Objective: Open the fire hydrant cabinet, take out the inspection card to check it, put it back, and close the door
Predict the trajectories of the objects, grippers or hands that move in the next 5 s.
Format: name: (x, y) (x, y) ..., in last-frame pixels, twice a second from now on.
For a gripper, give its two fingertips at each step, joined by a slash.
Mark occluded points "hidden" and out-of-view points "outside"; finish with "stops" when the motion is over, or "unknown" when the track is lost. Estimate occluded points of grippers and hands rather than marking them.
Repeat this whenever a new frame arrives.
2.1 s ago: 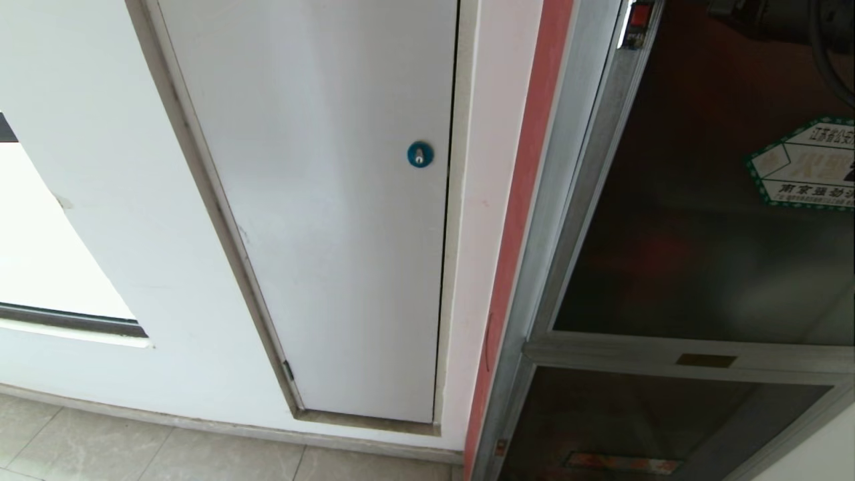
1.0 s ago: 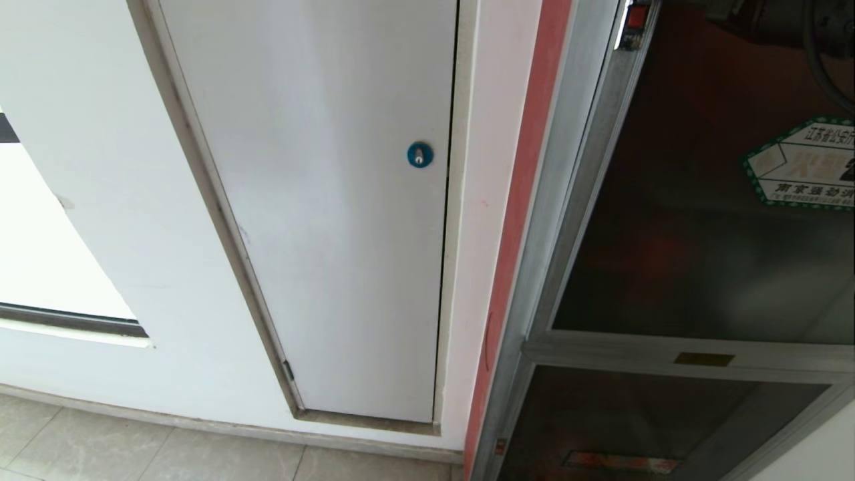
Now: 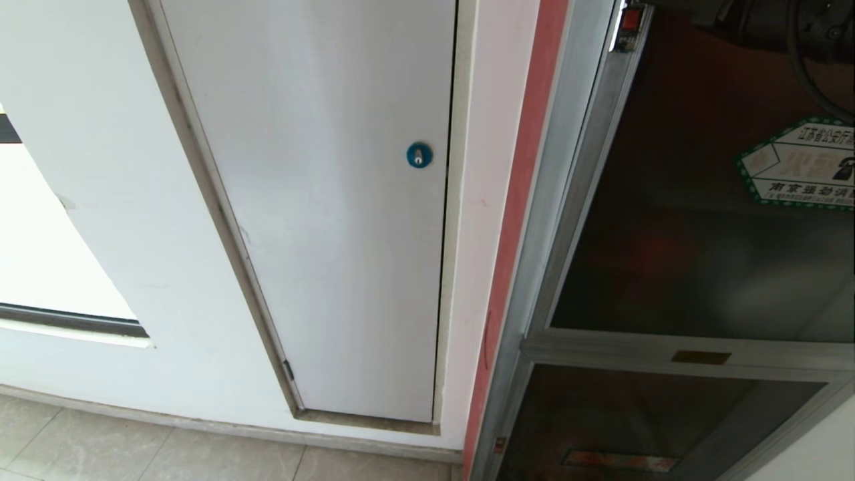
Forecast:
right gripper: (637, 0)/(637, 4) (631, 0)/(631, 4) (622, 9)/(622, 15) (612, 32)/(612, 39) (631, 44)/(631, 51) outside outside outside outside outside outside

